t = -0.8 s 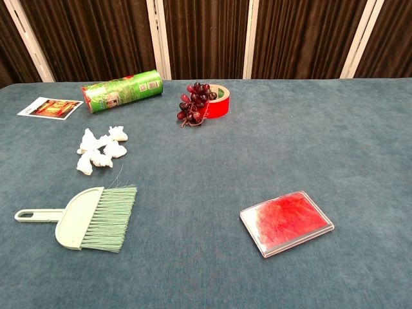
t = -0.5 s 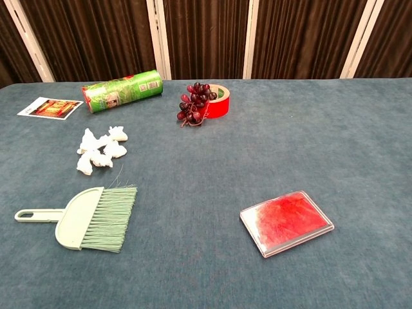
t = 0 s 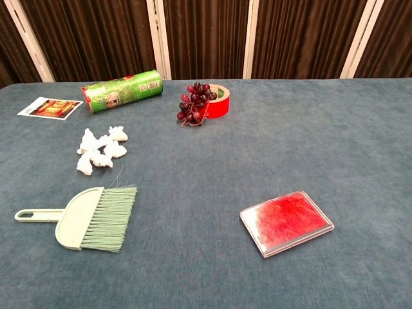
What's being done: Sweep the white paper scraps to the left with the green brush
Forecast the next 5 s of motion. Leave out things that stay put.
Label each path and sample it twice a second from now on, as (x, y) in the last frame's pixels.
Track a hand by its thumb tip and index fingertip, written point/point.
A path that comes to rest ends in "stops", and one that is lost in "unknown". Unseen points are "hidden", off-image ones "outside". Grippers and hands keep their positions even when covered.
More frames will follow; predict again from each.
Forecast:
green hand brush: (87, 218) (87, 218) (87, 218) (87, 218) (92, 214) (104, 158) (135, 140) (87, 143) (80, 128) (77, 122) (49, 130)
rounded white paper scrap: (115, 150) (115, 150) (115, 150) (115, 150) (115, 150) hidden (115, 150) (115, 150) (99, 144) (86, 138) hidden
large clump of white paper scraps: (93, 151) (93, 151) (93, 151) (93, 151) (93, 151) (93, 151) (93, 153) (91, 153) (71, 151) (55, 150) (42, 148)
robot hand with orange fingertips: outside (0, 201)/(5, 183) (21, 216)/(31, 199) (35, 225)/(46, 207) (42, 209)/(51, 196) (54, 149)/(61, 135) (95, 126)/(99, 115) (45, 132)/(50, 122) (36, 118)/(41, 108) (32, 112)/(37, 103) (40, 128)/(44, 118)

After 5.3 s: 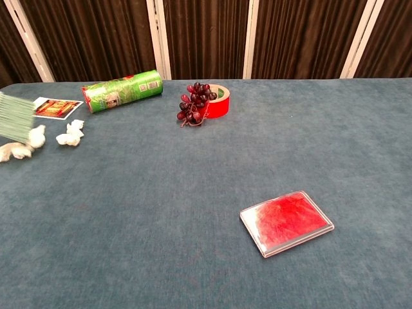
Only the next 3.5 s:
green hand brush: (0, 115) (23, 100) (61, 121) (39, 127) (11, 117) (62, 150) (110, 211) (107, 223)
small white paper scrap: (75, 127) (75, 129) hidden hidden (20, 132) (21, 136) hidden (22, 138)
rounded white paper scrap: (68, 139) (66, 144) (66, 144) (54, 144) (36, 145) (38, 147) hidden (38, 147)
large clump of white paper scraps: (22, 145) (11, 147) (12, 148) (10, 150) (7, 152) stops
robot hand with orange fingertips: outside outside (18, 113)/(21, 103) (24, 123)/(27, 113) outside outside (39, 188)/(56, 149) (3, 182)/(34, 104)

